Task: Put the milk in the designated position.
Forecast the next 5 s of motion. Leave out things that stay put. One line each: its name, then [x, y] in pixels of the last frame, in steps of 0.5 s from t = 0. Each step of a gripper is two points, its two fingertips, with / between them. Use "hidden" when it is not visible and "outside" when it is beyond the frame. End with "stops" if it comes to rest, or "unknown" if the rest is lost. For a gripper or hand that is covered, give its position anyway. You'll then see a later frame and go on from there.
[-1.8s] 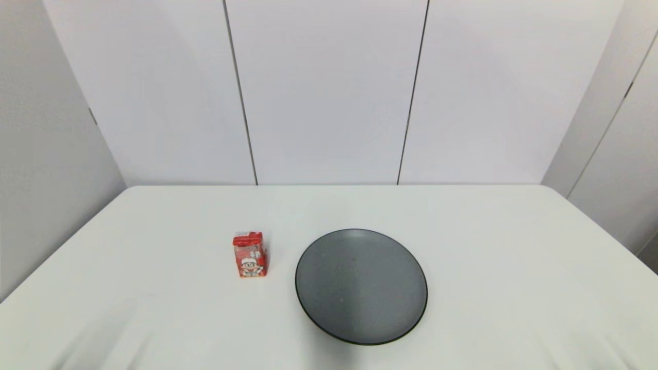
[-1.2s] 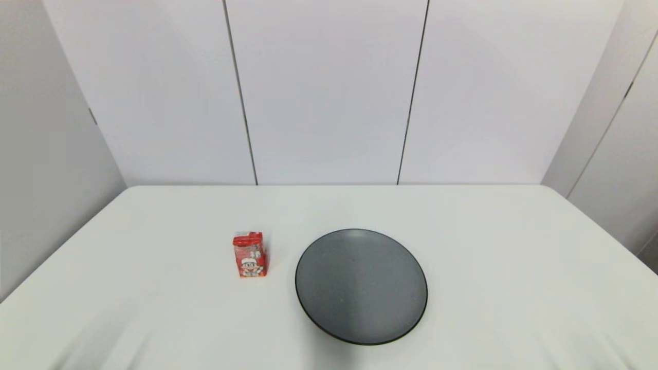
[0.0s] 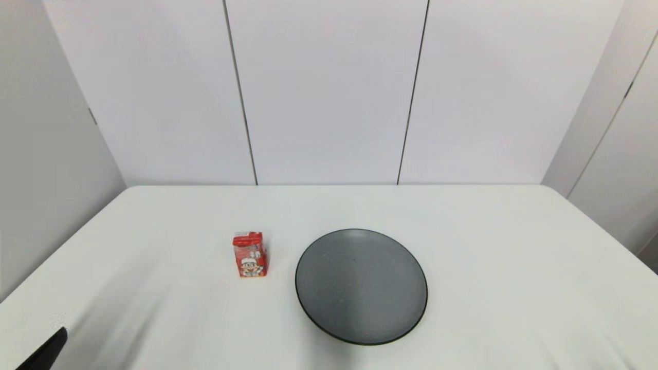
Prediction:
red milk carton: [250, 255] [250, 255] [250, 255] [250, 255] [250, 255] [250, 255] [251, 253] [250, 249] [249, 229] [280, 200] [322, 186]
robot's left gripper: outside/[66, 330] [54, 298]/[120, 327] [142, 238]/[180, 279] [201, 227]/[219, 270] [215, 232]/[231, 269] [237, 235]/[250, 270] [246, 238]/[257, 270] [254, 246]/[256, 254] [252, 234]/[255, 241] [281, 191]/[285, 197] [329, 184]/[334, 190]

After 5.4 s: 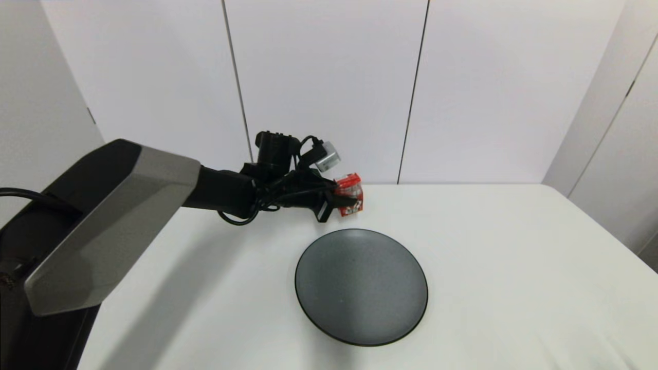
robot's left gripper: [348, 194]/[353, 200] [352, 205]/[356, 211] [348, 205]/[360, 223] [346, 193]/[362, 215] [338, 185]/[356, 208] [307, 201]/[330, 228] [236, 197]/[270, 227] [120, 212]/[178, 237] [28, 294]/[104, 308] outside outside

